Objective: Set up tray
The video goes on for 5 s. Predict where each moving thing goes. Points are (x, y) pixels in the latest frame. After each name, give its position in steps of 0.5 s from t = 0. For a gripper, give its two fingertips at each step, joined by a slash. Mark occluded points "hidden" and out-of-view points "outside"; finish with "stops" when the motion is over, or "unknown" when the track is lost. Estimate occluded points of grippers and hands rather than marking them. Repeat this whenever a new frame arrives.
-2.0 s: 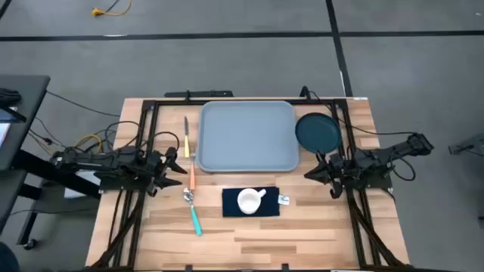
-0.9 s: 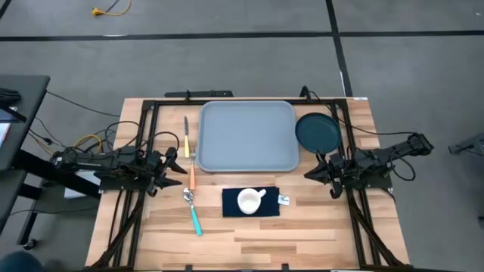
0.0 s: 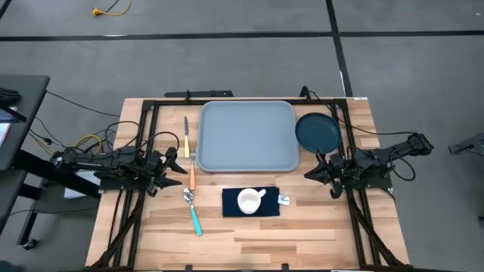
robot's left gripper: (187, 174)/(182, 184) (187, 174)/(182, 184) (187, 174)/(182, 184) (187, 174)/(182, 184) (187, 174)/(182, 184) (187, 174)/(182, 184) (187, 173)/(183, 183) (187, 173)/(183, 183) (188, 170)/(184, 180) (189, 162)/(187, 172) (186, 160)/(184, 171)
robot's right gripper: (304, 177)/(304, 176) (304, 177)/(304, 176) (304, 177)/(304, 176) (304, 177)/(304, 176) (304, 177)/(304, 176) (304, 177)/(304, 176) (304, 177)/(304, 176) (305, 176)/(305, 175) (306, 175)/(306, 174) (320, 160)/(320, 159) (318, 153)/(318, 152)

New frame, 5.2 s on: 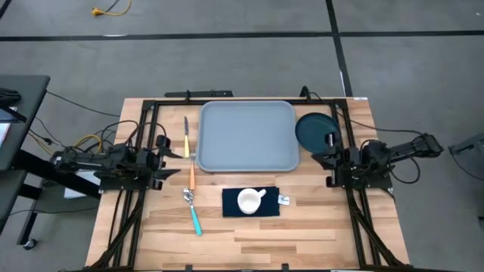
white mug: (250, 200) (250, 200) (250, 200) (250, 200) (250, 200) (250, 200) (250, 200) (250, 200) (249, 201) (249, 203) (246, 172)
robot's left gripper: (183, 158)/(181, 169) (211, 161)/(209, 172) (237, 164)/(233, 174) (250, 169)/(249, 178) (245, 172)/(246, 182) (247, 179)/(248, 189) (248, 184)/(247, 194) (248, 187)/(248, 196) (247, 190)/(246, 195) (248, 192)/(248, 192) (246, 168)/(247, 168)
robot's right gripper: (310, 157)/(310, 156) (304, 152)/(304, 151) (297, 157)/(297, 157) stops

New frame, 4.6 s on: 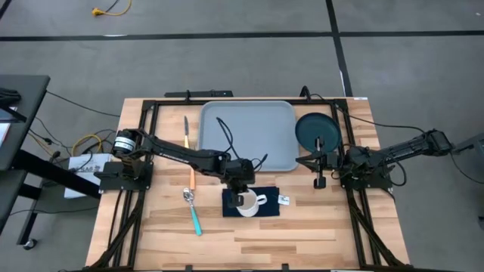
white mug: (249, 203) (245, 164) (228, 135) (214, 112) (212, 109) (213, 109) (213, 109) hidden (213, 109) stops
robot's left gripper: (248, 192)/(248, 192) (243, 154)/(243, 154) (215, 105)/(215, 105) (209, 103)/(209, 103) (207, 101)/(207, 101) (207, 102)/(208, 103) (201, 96)/(206, 99) (220, 106)/(223, 111) (236, 169)/(235, 176) (244, 168)/(243, 175) (246, 164)/(245, 172)
robot's right gripper: (295, 160)/(295, 160) (295, 160)/(295, 160) (295, 160)/(295, 160) (295, 160)/(295, 160) (295, 160)/(295, 160) (295, 160)/(295, 160) (295, 160)/(295, 160) (295, 161)/(295, 160) (295, 156)/(295, 155) (294, 150)/(294, 150) (299, 154)/(300, 150)

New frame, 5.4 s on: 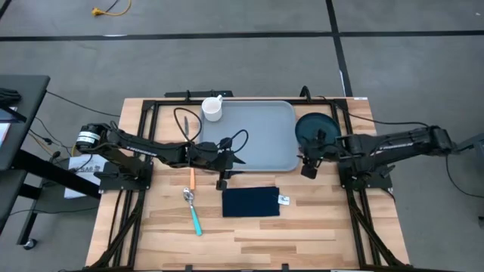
dark teal plate: (318, 133) (318, 133) (318, 133) (318, 133) (318, 133) (318, 133) (318, 133) (317, 133) (316, 132) (315, 127) (293, 138)
robot's right gripper: (297, 155)/(299, 148) (299, 154)/(302, 145) (301, 150)/(304, 142) (301, 149)/(304, 143) (301, 150)/(303, 144) (301, 151)/(303, 145) (301, 151)/(303, 146) (301, 153)/(303, 147) (302, 149)/(303, 146) (304, 143)/(304, 143) (287, 158)/(287, 158)

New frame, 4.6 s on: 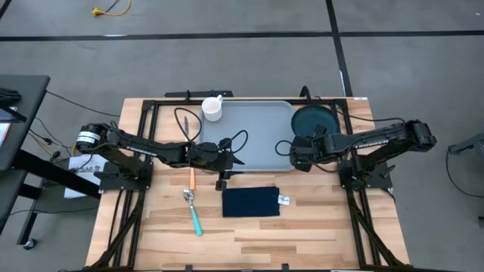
dark teal plate: (315, 126) (287, 141) (278, 153) (272, 156) (271, 157) (270, 157) (255, 149) (237, 139) (223, 132) (229, 136) (230, 137)
robot's left gripper: (245, 164)/(244, 172) (247, 157)/(247, 165) (249, 156)/(247, 162) (249, 155)/(247, 161) (249, 158)/(247, 163) (247, 163)/(246, 164) (246, 159)/(246, 160) (230, 149)/(229, 150) (222, 153)/(222, 153) (227, 158)/(227, 158) (227, 160)/(227, 160)
robot's right gripper: (303, 142)/(303, 142) (285, 164)/(285, 164) (281, 177)/(281, 177) (277, 179)/(277, 179) (277, 180)/(277, 180) (277, 181)/(276, 179) (277, 185)/(274, 175) (277, 183)/(274, 170) stops

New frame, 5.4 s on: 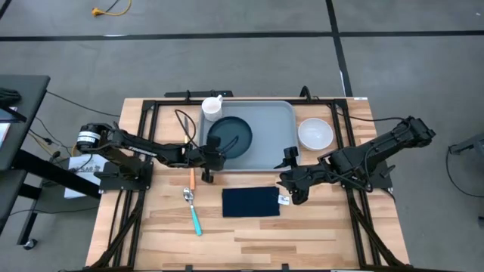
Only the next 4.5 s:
robot's left gripper: (226, 159)/(226, 159) (226, 159)/(226, 159) (230, 159)/(230, 160) (230, 159)/(230, 160) (229, 158)/(229, 162) (232, 159)/(231, 164) (234, 164)/(234, 169) (239, 164)/(237, 170) (231, 159)/(230, 165) (230, 160)/(229, 166)
robot's right gripper: (277, 182)/(274, 169) (277, 183)/(274, 169) (277, 183)/(275, 169) (277, 183)/(275, 169) (277, 183)/(275, 169) (278, 183)/(276, 169) (280, 171)/(279, 158) (293, 143)/(296, 132) (306, 143)/(310, 133) (306, 153)/(308, 142)

